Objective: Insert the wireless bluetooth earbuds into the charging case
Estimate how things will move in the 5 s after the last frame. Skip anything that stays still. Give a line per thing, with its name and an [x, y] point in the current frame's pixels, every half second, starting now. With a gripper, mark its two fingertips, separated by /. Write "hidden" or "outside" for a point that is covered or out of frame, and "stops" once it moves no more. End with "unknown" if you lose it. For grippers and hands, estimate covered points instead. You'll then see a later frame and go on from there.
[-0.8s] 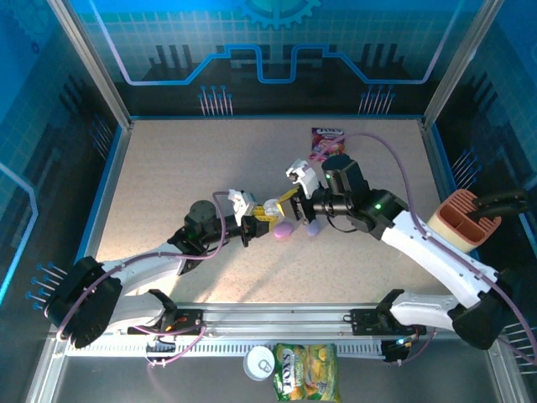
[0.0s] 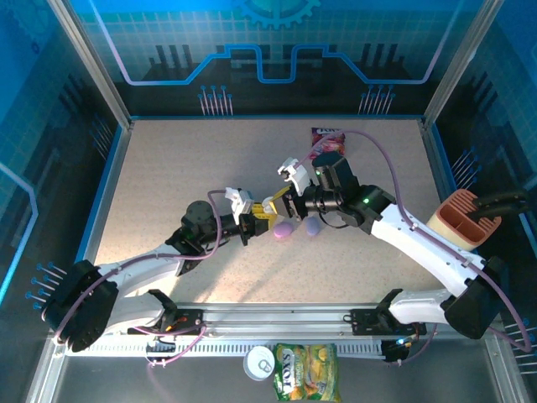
white round earbud charging case: [269, 206] [269, 206] [270, 205] [271, 205] [271, 204] [269, 203] [268, 206] [268, 210] [269, 215] [272, 219] [281, 214]
robot's left gripper: [273, 211]/[275, 215] [273, 211]/[275, 215] [273, 211]/[275, 215] [273, 210]/[275, 214] [273, 210]/[275, 213] [271, 208]/[273, 212] [270, 211]/[273, 215] [271, 216]/[273, 220] [271, 217]/[273, 221] [275, 223]/[276, 227] [275, 217]/[278, 231]
robot's right gripper: [272, 203]/[275, 199] [272, 203]/[275, 200] [272, 207]/[275, 203] [273, 205]/[282, 195] [272, 210]/[284, 199] [280, 204]/[292, 193] [281, 199]/[292, 191] [269, 210]/[276, 204] [271, 212]/[276, 205] [276, 222]/[280, 212] [280, 217]/[281, 214]

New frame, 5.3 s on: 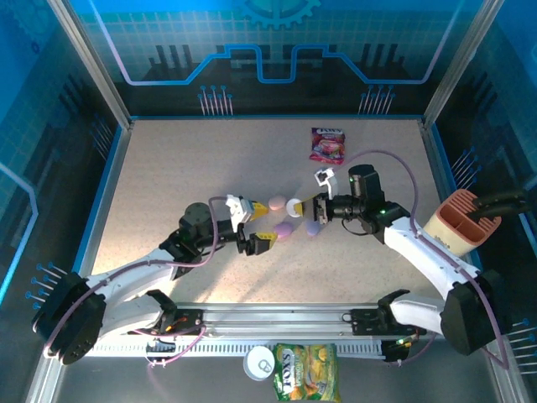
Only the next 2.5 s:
white round earbud charging case: [294, 207] [306, 233] [313, 249] stops
robot's left gripper: [268, 212]/[277, 235] [274, 233]/[281, 259] [274, 230]/[282, 256] [216, 193]/[242, 209] [175, 201]/[205, 204] [174, 190]/[202, 191]
robot's right gripper: [297, 207]/[300, 206] [310, 236]/[314, 236] [312, 244]/[323, 245] [322, 215]/[348, 209] [348, 207]/[377, 203] [349, 197]/[377, 194]

